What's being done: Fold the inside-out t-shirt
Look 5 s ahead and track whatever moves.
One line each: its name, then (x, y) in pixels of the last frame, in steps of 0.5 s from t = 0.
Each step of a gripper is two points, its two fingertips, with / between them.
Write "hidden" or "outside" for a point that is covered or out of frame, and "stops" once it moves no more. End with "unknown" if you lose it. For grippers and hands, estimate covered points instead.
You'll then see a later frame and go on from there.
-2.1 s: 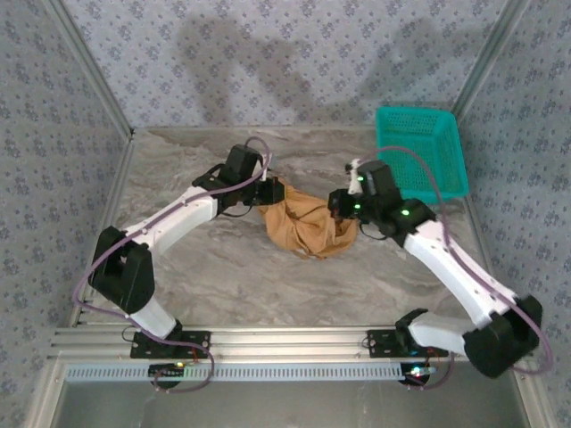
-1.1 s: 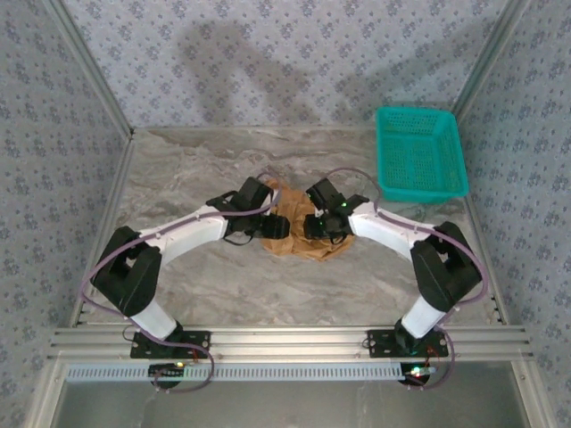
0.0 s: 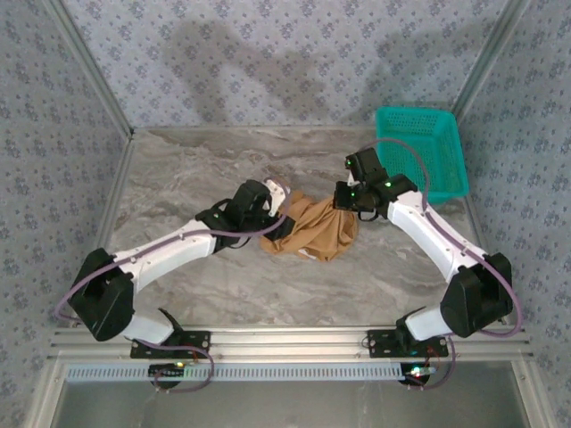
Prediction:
robot's left gripper: (278, 213)/(291, 221) (296, 215)/(307, 227) (305, 198)/(305, 198) (303, 201)/(303, 201) (301, 206)/(301, 206) (300, 206)/(300, 206) (290, 198)/(297, 200) (283, 210)/(292, 213) (292, 230)/(299, 232) (286, 237)/(286, 237) (287, 231)/(287, 231)
robot's right gripper: (339, 200)/(340, 200) (339, 200)/(340, 200) (345, 208)/(346, 208) (338, 203)/(347, 205) (307, 215)/(318, 221) (310, 205)/(311, 206) (317, 199)/(318, 199) (318, 205)/(320, 205) (311, 215)/(325, 219) (320, 205)/(320, 205) (333, 195)/(334, 195)

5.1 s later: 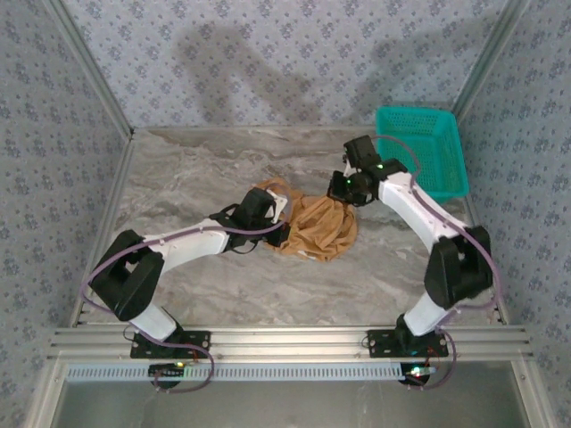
robot's left gripper: (288, 231)/(288, 231) (291, 229)/(291, 229) (292, 229)/(292, 229) (290, 228)/(290, 228) (290, 210)/(290, 210) (285, 228)/(294, 237) (295, 212)/(303, 222) (308, 205)/(308, 205) (310, 203)/(310, 203) (309, 208)/(309, 208) (305, 209)/(308, 210)
robot's right gripper: (331, 196)/(332, 196) (321, 210)/(321, 210) (304, 218)/(314, 219) (308, 213)/(309, 213) (320, 199)/(320, 199) (315, 210)/(315, 210) (312, 208)/(312, 209) (310, 209)/(310, 210) (317, 195)/(318, 195) (324, 208)/(337, 216) (316, 209)/(316, 210)

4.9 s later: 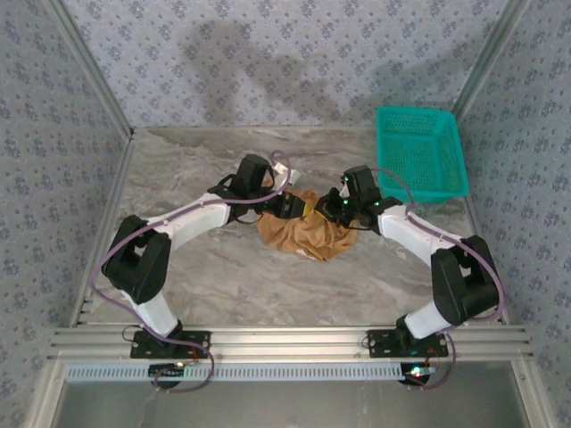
orange t-shirt: (307, 224) (307, 224) (304, 225) (305, 224) (306, 223) (308, 222) (310, 220) (310, 220) (310, 221) (305, 206) (298, 182)
robot's left gripper: (306, 209)/(308, 210) (304, 205)/(304, 205) (305, 203)/(305, 203) (305, 203)/(305, 203) (305, 202)/(305, 202) (309, 195)/(309, 195) (261, 196)/(273, 197) (253, 193)/(266, 194) (260, 192)/(272, 196) (255, 191)/(255, 191) (207, 129)/(207, 129)
robot's right gripper: (316, 208)/(316, 209) (322, 212)/(322, 212) (330, 230)/(333, 231) (318, 214)/(325, 217) (310, 213)/(310, 213) (324, 195)/(325, 195) (354, 181)/(354, 181) (361, 200)/(362, 200) (363, 199)/(363, 200) (366, 198)/(367, 198) (397, 163)/(397, 163)

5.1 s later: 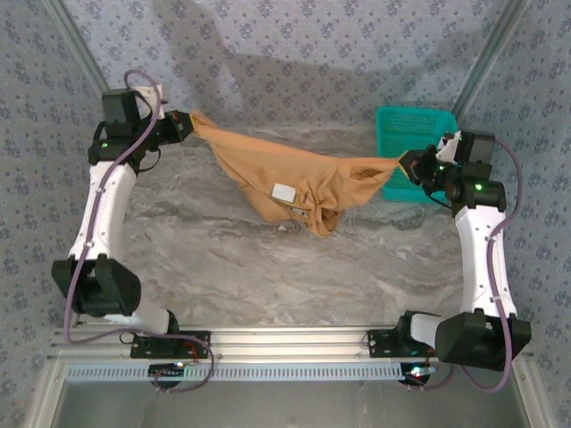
orange t-shirt: (297, 177) (305, 196) (302, 197) (300, 197) (300, 198) (292, 173) (274, 146) (279, 170) (277, 206) (276, 235) (276, 235)
robot's left gripper: (194, 121)/(194, 121) (212, 187)/(220, 183) (244, 217)/(256, 215) (244, 212)/(256, 209) (249, 208)/(249, 208) (186, 104)/(186, 104) (132, 86)/(132, 86) (123, 86)/(123, 86) (194, 158)/(194, 158) (221, 207)/(221, 207) (222, 200)/(222, 200)
robot's right gripper: (399, 161)/(399, 161) (395, 168)/(395, 169) (388, 178)/(388, 178) (385, 181)/(385, 181) (384, 183)/(384, 183) (420, 134)/(420, 135) (432, 100)/(432, 101) (459, 90)/(459, 90) (375, 148)/(376, 148) (373, 196)/(374, 197) (356, 164)/(364, 171)

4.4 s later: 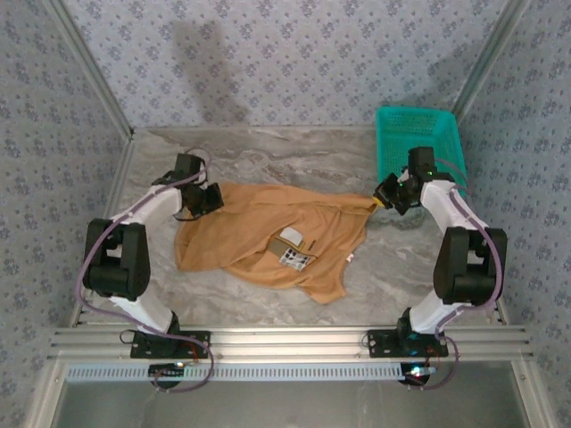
orange t-shirt: (276, 235) (276, 235) (276, 235) (276, 235) (276, 235) (276, 234) (274, 231) (268, 221) (264, 208) stops
robot's left gripper: (219, 204)/(219, 204) (222, 201)/(222, 201) (222, 198)/(222, 198) (222, 199)/(222, 199) (222, 200)/(222, 200) (222, 199)/(222, 199) (219, 182)/(219, 182) (210, 147)/(210, 147) (187, 144)/(194, 140) (186, 248)/(196, 242) (191, 257)/(200, 251)
robot's right gripper: (375, 198)/(375, 198) (356, 168)/(363, 174) (345, 176)/(355, 181) (349, 193)/(358, 195) (353, 195)/(354, 195) (347, 169)/(348, 169) (332, 170)/(343, 173) (328, 223)/(341, 225) (328, 175)/(341, 177) (332, 230)/(348, 233) (330, 256)/(346, 259)

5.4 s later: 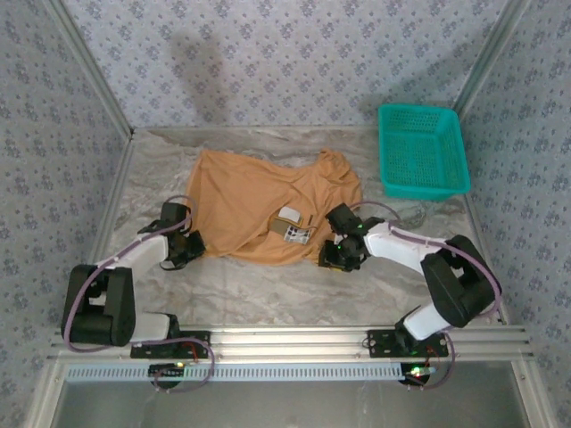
orange t-shirt: (265, 210) (269, 200) (275, 200) (275, 201) (275, 201) (275, 201) (275, 201) (275, 201) (275, 201) (272, 193) (259, 164)
robot's left gripper: (198, 252)/(198, 252) (188, 214)/(188, 214) (190, 193)/(190, 193) (182, 199)/(191, 193) (185, 210)/(192, 206) (188, 214)/(194, 211) (190, 214)/(190, 214) (190, 215)/(195, 213) (188, 211)/(189, 211) (184, 187)/(184, 187) (138, 128)/(138, 128)
robot's right gripper: (323, 265)/(333, 267) (340, 236)/(340, 237) (357, 228)/(358, 228) (354, 227)/(354, 228) (354, 228)/(354, 228) (353, 224)/(354, 225) (353, 224)/(354, 224) (354, 224)/(354, 225) (354, 224)/(354, 225) (354, 212)/(355, 212) (370, 182)/(370, 182)

